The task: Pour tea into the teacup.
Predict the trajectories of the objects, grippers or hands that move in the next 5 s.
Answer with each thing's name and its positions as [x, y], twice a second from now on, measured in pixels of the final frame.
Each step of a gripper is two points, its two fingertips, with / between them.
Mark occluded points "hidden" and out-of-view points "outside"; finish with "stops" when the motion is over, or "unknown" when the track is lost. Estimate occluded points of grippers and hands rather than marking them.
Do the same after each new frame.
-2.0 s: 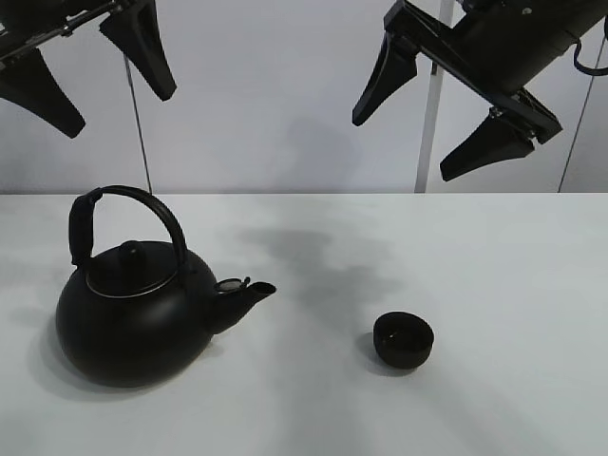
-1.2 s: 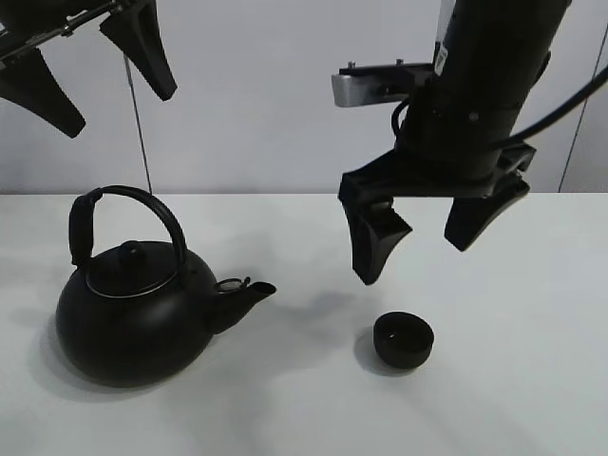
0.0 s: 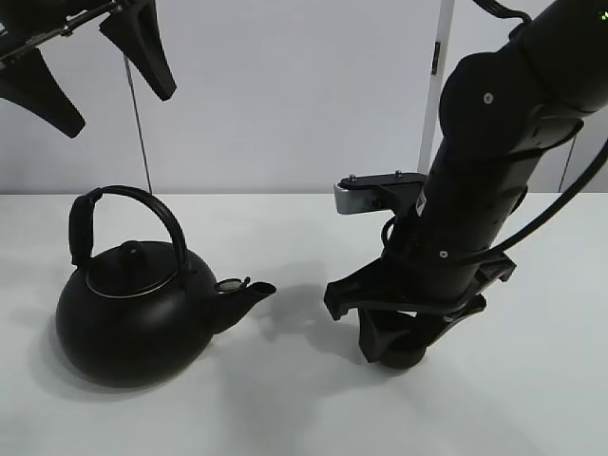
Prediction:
small black teacup: [399, 340] [326, 291] [318, 319] [314, 332] stops
left gripper: [78, 132]/[170, 95] [78, 132]/[170, 95] [78, 132]/[170, 95] [78, 131]/[171, 94] [79, 131]/[171, 94] [79, 131]/[171, 94] [79, 131]/[171, 94] [79, 131]/[171, 94] [79, 131]/[171, 94] [81, 127]/[172, 91] [85, 122]/[174, 88]
right gripper: [371, 360]/[414, 353] [297, 310]/[345, 300] [290, 338]/[338, 327] [279, 356]/[347, 334] [312, 311]/[395, 292] [373, 235]/[456, 231] [413, 175]/[497, 185] [397, 160]/[482, 179] [392, 142]/[478, 163] stops

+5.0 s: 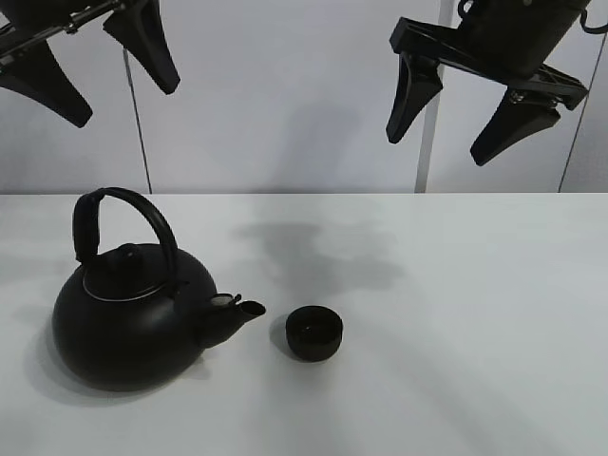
black teapot: [138, 307] [138, 307] [138, 307] [138, 307] [138, 307] [138, 307] [138, 307] [138, 307] [138, 307] [148, 299] [157, 290]
left gripper: [85, 122]/[174, 88] [67, 49]/[129, 29] [98, 157]/[43, 129] [97, 241]/[27, 229] [105, 245]/[19, 218] [111, 246]/[20, 214] [113, 251]/[48, 215] [114, 259]/[86, 218] [114, 267]/[116, 219] [128, 259]/[129, 213] [141, 247]/[142, 206]
right gripper: [392, 142]/[478, 163] [387, 122]/[468, 144] [380, 87]/[456, 110] [377, 70]/[453, 94] stops

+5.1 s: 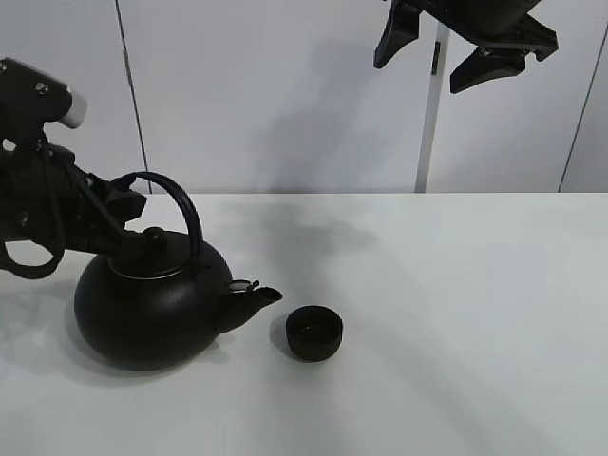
black teapot: [158, 289] [172, 271] [184, 244] [192, 251] [195, 250] [197, 249] [197, 246] [197, 240] [200, 233] [204, 232] [204, 223]
left gripper: [143, 245]/[143, 204] [156, 227]/[156, 189] [167, 198]/[165, 166] [178, 207]/[177, 173] [183, 208]/[183, 172] [187, 210]/[189, 170] [190, 210]/[193, 168] [193, 207]/[198, 161] [198, 203]/[204, 155] [202, 203]/[210, 153] [202, 190]/[203, 145]

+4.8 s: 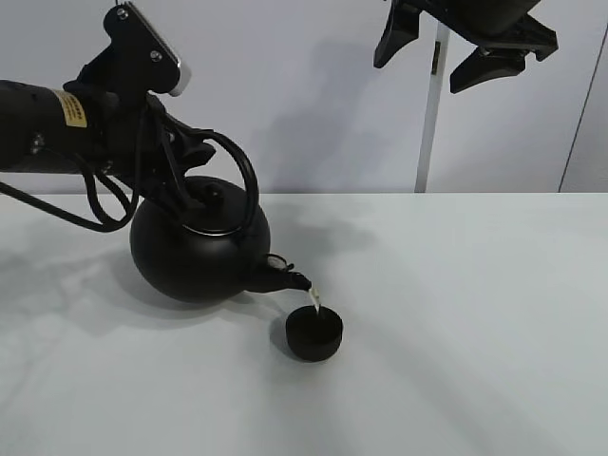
black teapot: [205, 233] [202, 209] [175, 202] [150, 233] [156, 262] [161, 293] [182, 300] [186, 305] [191, 304] stops
left gripper: [203, 203]/[212, 154] [200, 170]/[190, 131] [170, 154]/[145, 125] [139, 185]/[111, 159] [147, 212]/[118, 184] [156, 241]/[130, 210] [166, 252]/[149, 219] [171, 249]/[168, 211] [184, 228]/[139, 196] [185, 219]/[108, 190] [133, 151]/[42, 117]

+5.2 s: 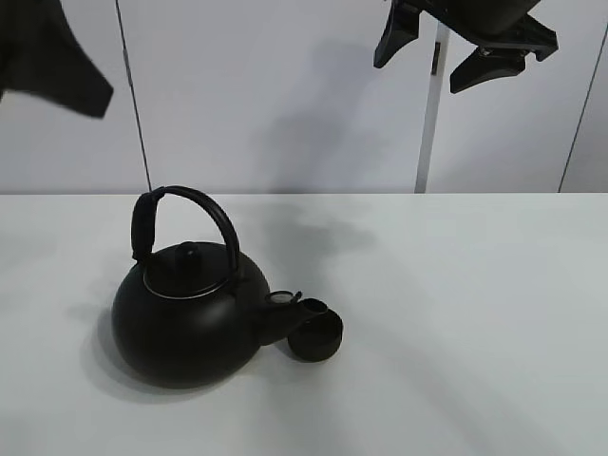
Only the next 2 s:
left gripper: [107, 103]/[9, 66] [39, 50]/[151, 37] [66, 74]/[181, 46] [93, 98]/[210, 54] [113, 116]/[233, 60]
right gripper: [377, 67]/[453, 91] [367, 81]/[443, 117] [366, 98]/[445, 135] [365, 114]/[448, 154] [365, 126]/[449, 168]

